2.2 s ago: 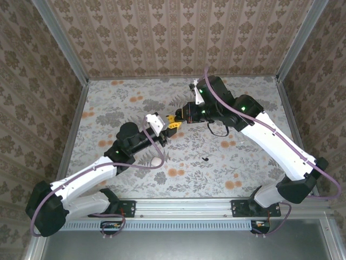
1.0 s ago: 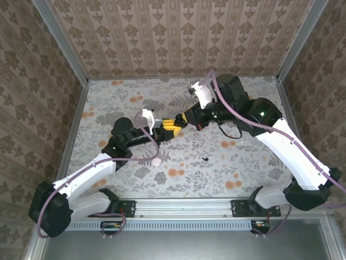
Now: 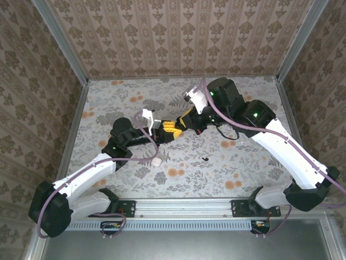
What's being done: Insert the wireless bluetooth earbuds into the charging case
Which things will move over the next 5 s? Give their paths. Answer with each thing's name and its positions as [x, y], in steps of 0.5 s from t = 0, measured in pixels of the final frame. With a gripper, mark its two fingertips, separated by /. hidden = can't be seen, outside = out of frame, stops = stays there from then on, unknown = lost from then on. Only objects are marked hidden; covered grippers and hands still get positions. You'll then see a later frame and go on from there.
black charging case: [181, 123] [183, 125] [183, 125] hidden hidden hidden [175, 119] stops
robot's left gripper: [179, 128]/[180, 130] [180, 129]/[181, 132] [181, 130]/[181, 132] [180, 129]/[181, 131] [180, 128]/[181, 130] [179, 125]/[180, 127] [172, 124]/[173, 126] stops
robot's right gripper: [182, 119]/[182, 119] [181, 124]/[181, 122] [179, 125]/[181, 122] [177, 127]/[181, 121] [176, 120]/[183, 114] [181, 114]/[189, 110] [206, 126]/[215, 126] [210, 157]/[214, 158] [205, 163]/[207, 163] [205, 154]/[207, 155] [206, 148]/[209, 148]

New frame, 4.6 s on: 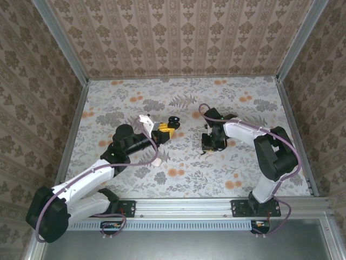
robot's right gripper: [205, 150]/[207, 150] [206, 149]/[209, 150] [204, 151]/[208, 152] [201, 151]/[205, 152] [200, 150]/[202, 150] [201, 146]/[203, 146] [201, 130]/[202, 130] [195, 117]/[197, 117] [186, 115]/[188, 115] [180, 116]/[182, 115] [179, 116]/[181, 115]

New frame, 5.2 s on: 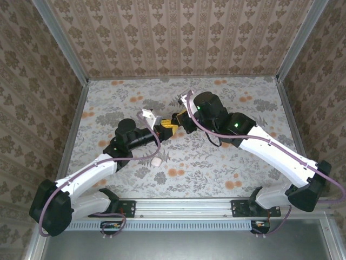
robot's right gripper: [179, 116]/[181, 115] [180, 116]/[181, 114] [179, 117]/[180, 116] [178, 119]/[180, 117] [174, 124]/[180, 118] [173, 122]/[183, 114] [180, 110]/[190, 106] [181, 117]/[189, 116] [182, 119]/[190, 117] [185, 117]/[193, 116] [181, 116]/[190, 114]

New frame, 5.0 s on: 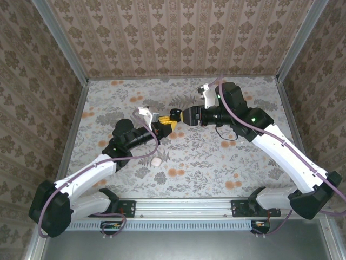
black charging case: [175, 115] [175, 115] [175, 114] [175, 114] [175, 115] [180, 118] [181, 119] [181, 119] [178, 119] [171, 118] [172, 119]
robot's left gripper: [174, 120]/[175, 122] [174, 120]/[175, 122] [174, 120]/[175, 121] [173, 120]/[174, 121] [173, 120]/[174, 121] [178, 123]/[179, 124] [180, 123]/[181, 125] [180, 123]/[180, 125] [176, 123]/[177, 124] [165, 121]/[166, 121] [178, 127]/[180, 126]
robot's right gripper: [181, 116]/[190, 114] [179, 118]/[187, 116] [179, 118]/[187, 117] [181, 116]/[189, 115] [186, 113]/[193, 113] [181, 106]/[187, 109] [178, 110]/[183, 113] [177, 113]/[182, 116] [186, 112]/[191, 111] [202, 119]/[211, 121] [203, 122]/[213, 125]

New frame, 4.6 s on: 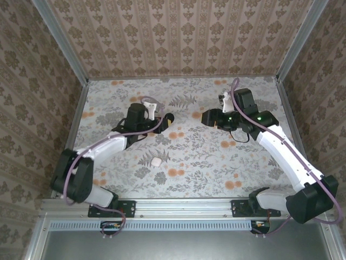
black charging case: [169, 118] [172, 120] [175, 122] [178, 123] [178, 123] [178, 123] [178, 123] [178, 123] [178, 123] hidden hidden
robot's left gripper: [167, 122]/[168, 122] [181, 125]/[182, 125] [173, 127]/[179, 126] [143, 129]/[155, 128] [119, 148]/[130, 142] [110, 153]/[120, 145] [114, 132]/[122, 126] [127, 125]/[132, 123] [128, 126]/[131, 125] [134, 127]/[135, 127] [163, 135]/[165, 135]
robot's right gripper: [202, 120]/[212, 122] [203, 123]/[212, 127] [203, 124]/[212, 128] [193, 140]/[203, 140] [158, 162]/[167, 155] [151, 167]/[160, 158] [158, 166]/[166, 159] [171, 165]/[180, 159] [173, 163]/[182, 157] [180, 157]/[190, 152] [197, 149]/[207, 148]

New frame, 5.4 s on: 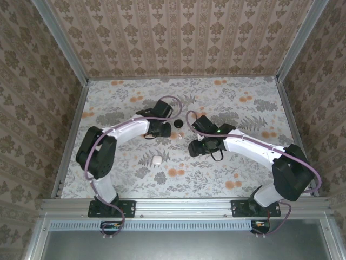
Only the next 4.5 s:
robot's left gripper: [162, 133]/[167, 133] [122, 146]/[130, 143] [117, 155]/[126, 150] [120, 153]/[129, 148] [123, 147]/[130, 143] [129, 141]/[134, 138] [127, 148]/[133, 144] stops
robot's right gripper: [193, 152]/[203, 149] [162, 166]/[170, 153] [157, 165]/[164, 151] [158, 165]/[164, 154] [161, 162]/[165, 154] [155, 147]/[161, 138] [156, 156]/[168, 149] [156, 160]/[166, 153] [157, 160]/[165, 155] [162, 159]/[168, 154]

